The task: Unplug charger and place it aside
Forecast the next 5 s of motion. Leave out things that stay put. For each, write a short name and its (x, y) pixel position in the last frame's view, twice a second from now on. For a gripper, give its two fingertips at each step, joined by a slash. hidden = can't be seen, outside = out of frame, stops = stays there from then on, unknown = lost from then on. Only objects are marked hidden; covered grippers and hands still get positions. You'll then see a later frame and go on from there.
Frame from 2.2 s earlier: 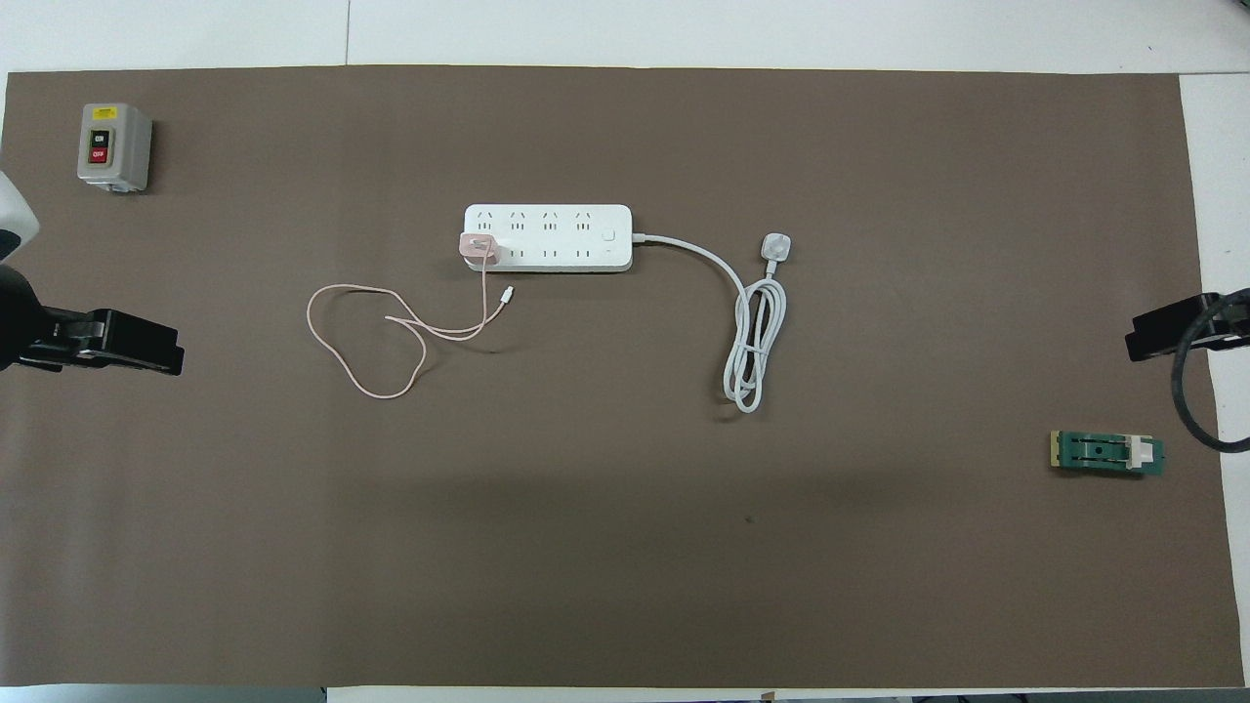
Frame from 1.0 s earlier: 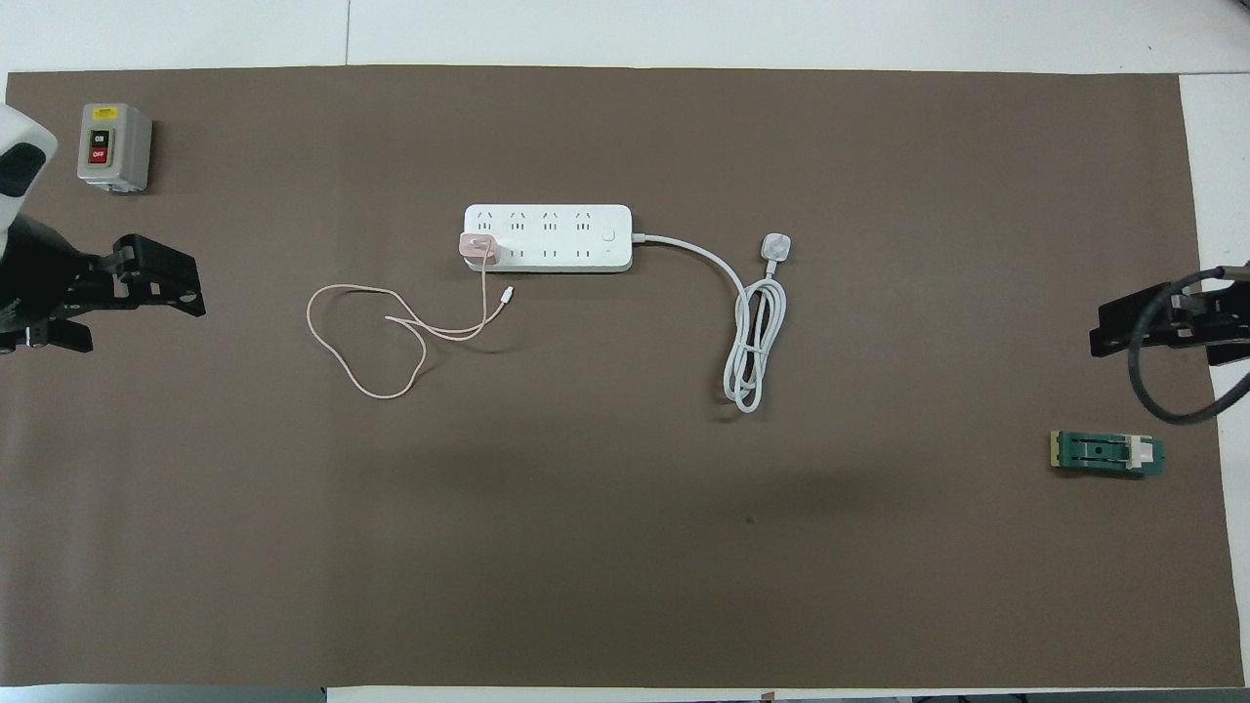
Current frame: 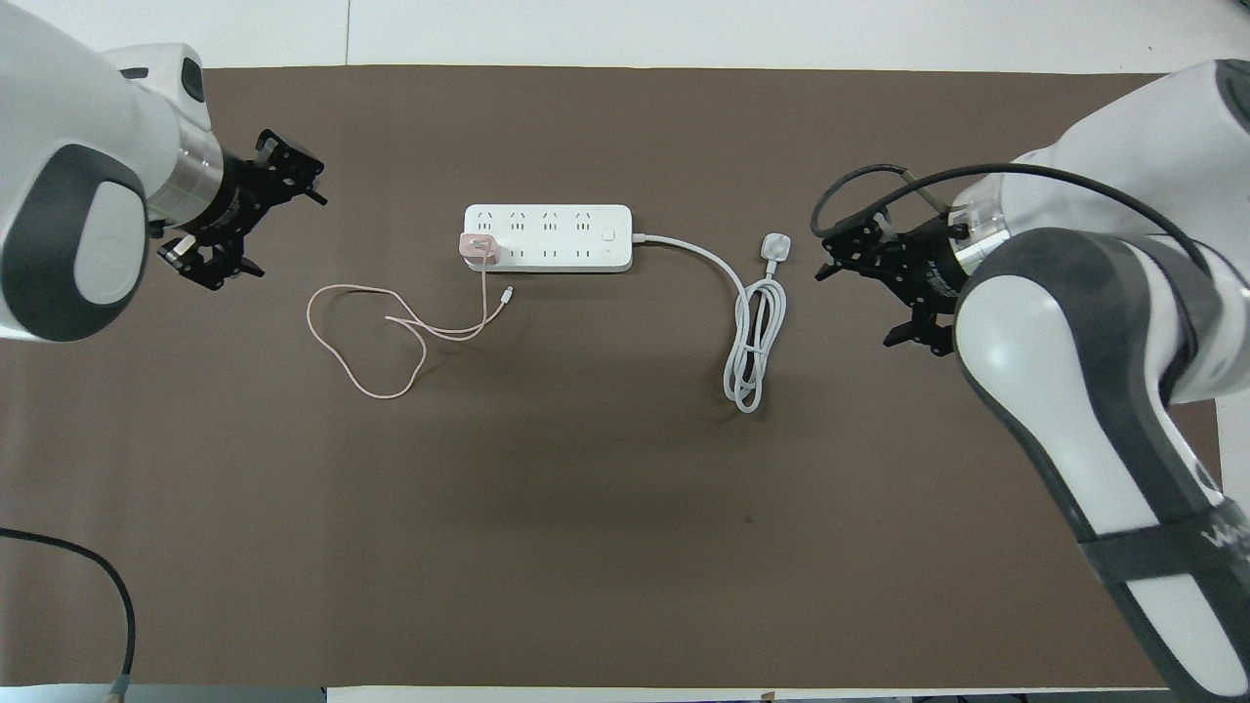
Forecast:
pink charger with cable: (476, 246) (476, 246) (476, 246) (476, 246) (476, 246) (476, 246) (476, 246) (476, 245) (463, 226) (457, 225) (412, 235)
robot's left gripper: (352, 185)/(312, 255) (427, 197)/(418, 268) (474, 213)/(474, 279) (477, 223)/(478, 274) (480, 238)/(482, 260) (480, 238)/(482, 260) (480, 238)/(482, 260) (477, 234)/(479, 256) (461, 214)/(460, 238) (462, 209)/(450, 231) (390, 225)/(366, 237)
robot's right gripper: (802, 322)/(756, 254) (674, 284)/(657, 210) (626, 269)/(620, 202) (613, 264)/(607, 201) (604, 266)/(599, 203) (595, 265)/(591, 206) (595, 265)/(591, 206) (595, 265)/(591, 206) (595, 265)/(591, 206) (593, 266)/(588, 202) (615, 258)/(611, 193)

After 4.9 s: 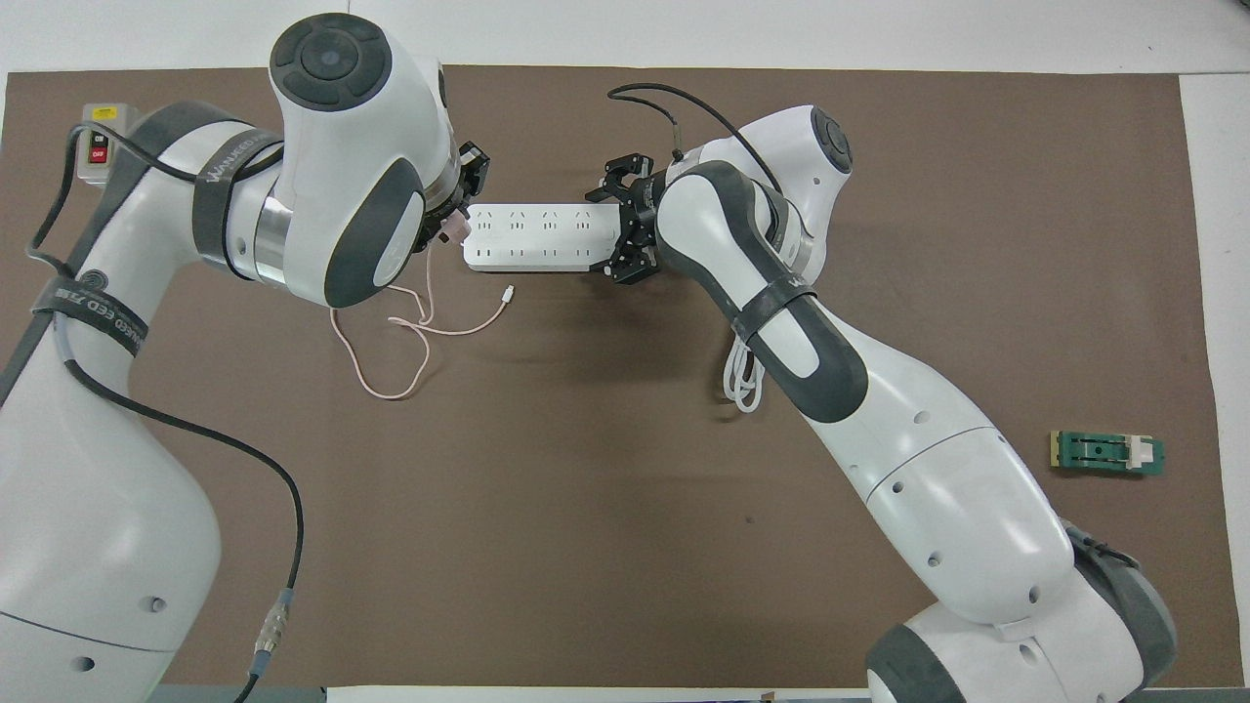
pink charger with cable: (451, 227) (257, 270) (192, 329) (193, 350) stops
robot's left gripper: (421, 219)/(398, 233) (278, 272)/(252, 277) (208, 341)/(184, 344) (182, 349)/(114, 361) (109, 300)/(29, 316) (37, 291)/outside (57, 283)/outside (163, 315)/(57, 334) (172, 323)/(65, 327) (171, 331)/(63, 334) (174, 349)/(67, 351)
robot's right gripper: (605, 262)/(601, 197) (691, 241)/(684, 172) (818, 257)/(785, 188) (969, 259)/(901, 206) (1134, 235)/(1046, 216) outside/(1183, 261) outside/(1183, 329) outside/(1183, 312) outside/(1180, 312) outside/(1179, 317) outside/(1178, 323)

